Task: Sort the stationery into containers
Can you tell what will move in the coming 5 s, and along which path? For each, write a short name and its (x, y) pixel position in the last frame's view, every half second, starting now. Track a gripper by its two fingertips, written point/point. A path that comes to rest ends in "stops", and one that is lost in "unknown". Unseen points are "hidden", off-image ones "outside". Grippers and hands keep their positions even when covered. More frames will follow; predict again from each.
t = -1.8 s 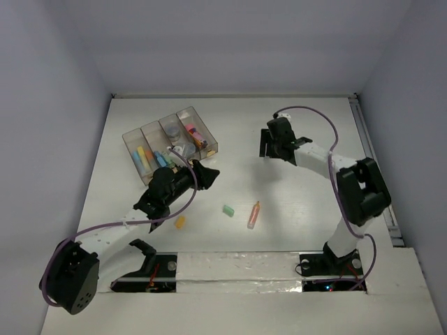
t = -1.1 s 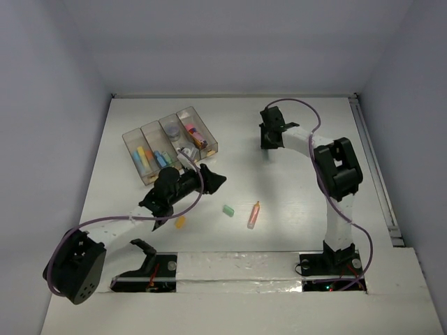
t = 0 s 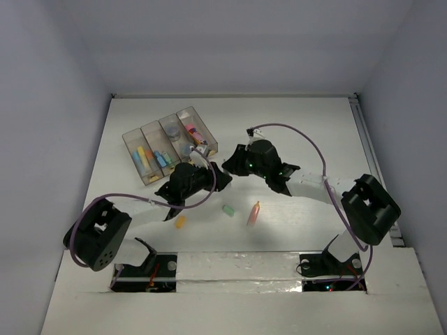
green highlighter body: (228, 173) (226, 172) (226, 168) (219, 161) (209, 157) (209, 158) (209, 158) (209, 158) (209, 158) (212, 160) (220, 164)
green highlighter cap: (228, 210) (228, 210) (228, 210) (228, 210) hidden (228, 210) hidden hidden hidden hidden (254, 156)
left gripper: (215, 163)/(233, 179) (218, 164)/(236, 181) (219, 170)/(233, 181) (216, 168)/(226, 173) (209, 164)/(218, 168) (208, 165)/(217, 169) (208, 165)/(217, 169) (208, 165)/(217, 169) (208, 165)/(217, 169) (212, 168)/(220, 171) (221, 173)/(228, 177)
right gripper: (222, 165)/(230, 171) (221, 165)/(229, 170) (222, 163)/(231, 170) (234, 172)/(245, 183) (229, 216)/(239, 218) (221, 221)/(234, 220) (220, 213)/(233, 211) (221, 205)/(232, 203) (224, 198)/(232, 198) (232, 185)/(238, 187) (246, 159)/(251, 167)

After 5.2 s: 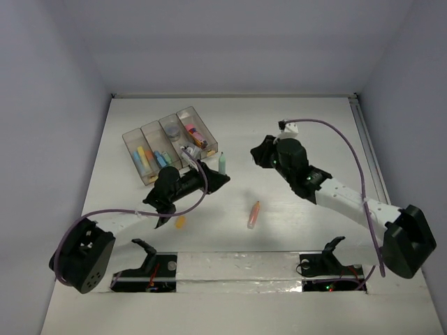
green highlighter body: (222, 165) (230, 174) (233, 178) (231, 178) (229, 177) (228, 177) (228, 177) (228, 178) (227, 176) (225, 176) (224, 173)
green highlighter cap: (254, 156) (240, 149) (232, 148) (229, 152) (228, 154) (228, 153) (228, 155) (228, 157) (226, 155) stops
left gripper: (223, 174)/(230, 179) (232, 185)/(237, 189) (236, 190)/(240, 193) (235, 189)/(239, 193) (233, 188)/(237, 193) (233, 188)/(236, 193) (233, 188)/(236, 193) (232, 189)/(235, 194) (232, 186)/(234, 193) stops
right gripper: (251, 151)/(256, 161) (238, 144)/(238, 150) (231, 143)/(228, 148) (229, 146)/(225, 151) (228, 147)/(224, 153) (229, 146)/(226, 152) (228, 148)/(226, 154) stops

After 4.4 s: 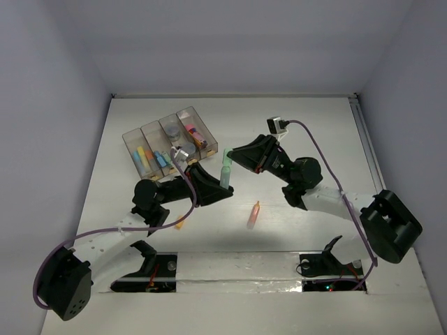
green highlighter body: (225, 177) (224, 173) (222, 174) (226, 178) (190, 156) (204, 166) (212, 180) (211, 182) (213, 183) (213, 184) (195, 174)
green highlighter cap: (227, 157) (224, 156) (223, 159) (230, 164) (175, 144) (199, 154) (210, 168) (207, 170) hidden hidden hidden
left gripper: (231, 187)/(233, 193) (232, 184)/(233, 191) (231, 186)/(231, 193) (232, 188)/(231, 196) (212, 158)/(210, 169) (220, 171)/(220, 179) (223, 188)/(224, 194) (223, 190)/(224, 196) (225, 191)/(226, 198) (225, 191)/(226, 198) (206, 180)/(209, 186)
right gripper: (230, 149)/(227, 155) (227, 148)/(224, 155) (226, 150)/(222, 160) (236, 156)/(232, 165) (224, 220)/(225, 223) (244, 174)/(237, 193) (229, 145)/(215, 167) (215, 153)/(206, 175) (205, 159)/(200, 174) (200, 165)/(198, 174) (213, 172)/(216, 183)

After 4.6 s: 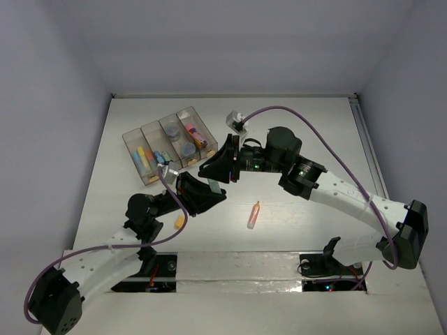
green highlighter body: (213, 184) (191, 171) (169, 159) (147, 147) hidden hidden (147, 165) stops
green highlighter cap: hidden hidden hidden (140, 140) hidden hidden (144, 156) stops
orange highlighter body: (254, 215) (254, 215) (254, 215) (254, 215) (254, 215) (254, 215) (253, 215) (249, 211) (241, 201) (232, 196) (227, 193)
left gripper: (225, 191)/(226, 198) (201, 177)/(204, 183) (176, 164)/(183, 169) (152, 151)/(161, 155) (145, 154)/(155, 160) (163, 150)/(178, 160) (186, 148)/(206, 162) (196, 177)/(217, 195) (208, 185)/(228, 206) (215, 184)/(233, 205) (218, 182)/(234, 202)
right gripper: (200, 167)/(198, 174) (217, 173)/(220, 185) (234, 180)/(243, 195) (251, 186)/(265, 206) (247, 197)/(262, 214) (247, 209)/(262, 217) (247, 219)/(261, 217) (242, 209)/(253, 209) (237, 199)/(245, 199) (228, 192)/(236, 196) (222, 188)/(230, 195)

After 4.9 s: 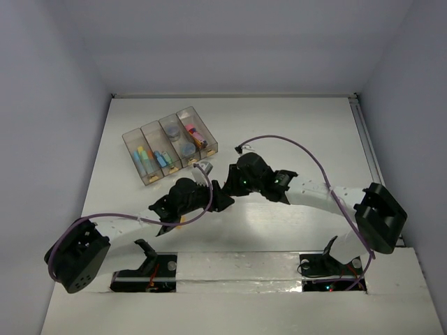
orange highlighter body: (227, 194) (226, 192) (225, 189) (222, 185) (191, 158) (170, 138) (174, 142) (175, 145) (171, 144) (191, 153) (225, 161)
orange highlighter cap: (180, 222) (180, 222) (180, 222) (180, 222) (180, 222) (180, 222) (180, 222) hidden hidden hidden (257, 144)
left gripper: (217, 181)/(235, 202) (218, 185)/(234, 202) (220, 189)/(233, 202) (220, 191)/(231, 201) (190, 168)/(203, 172) (169, 149)/(184, 151) (175, 153)/(187, 155) (177, 157)/(189, 159) (174, 156)/(185, 158) (193, 163)/(203, 167) (224, 170)/(233, 175)
right gripper: (222, 189)/(230, 195) (221, 187)/(230, 193) (220, 184)/(229, 192) (218, 181)/(229, 190) (222, 175)/(234, 186) (194, 213)/(207, 213) (175, 227)/(188, 223) (161, 220)/(172, 220) (149, 210)/(156, 215) (212, 192)/(217, 200) (248, 153)/(254, 163)

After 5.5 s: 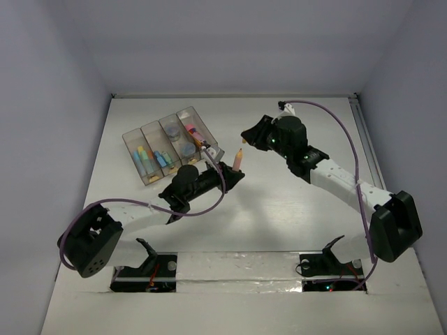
orange highlighter body: (237, 162) (234, 160) (231, 158) (231, 158) (230, 159) (228, 162) (230, 163) (232, 163) (235, 164) (238, 164) (232, 151)
orange highlighter cap: (244, 138) (239, 139) (235, 140) (233, 140) (232, 144) (230, 147) (232, 148) (236, 149) (239, 150) (243, 151) (235, 139)
left gripper: (236, 170)/(245, 175) (233, 169)/(242, 174) (231, 167)/(239, 172) (231, 167)/(239, 172) (230, 168)/(238, 173) (230, 171)/(237, 177) (232, 173)/(238, 178) (234, 173)/(241, 178) (235, 173)/(242, 179) (236, 173)/(244, 179) (232, 159)/(240, 165)
right gripper: (241, 134)/(247, 142) (236, 136)/(242, 144) (231, 138)/(237, 146) (228, 138)/(235, 146) (227, 143)/(234, 150) (225, 147)/(232, 152) (227, 149)/(234, 153) (230, 149)/(237, 154) (234, 150)/(240, 155) (237, 150)/(243, 156) (234, 162)/(244, 173)

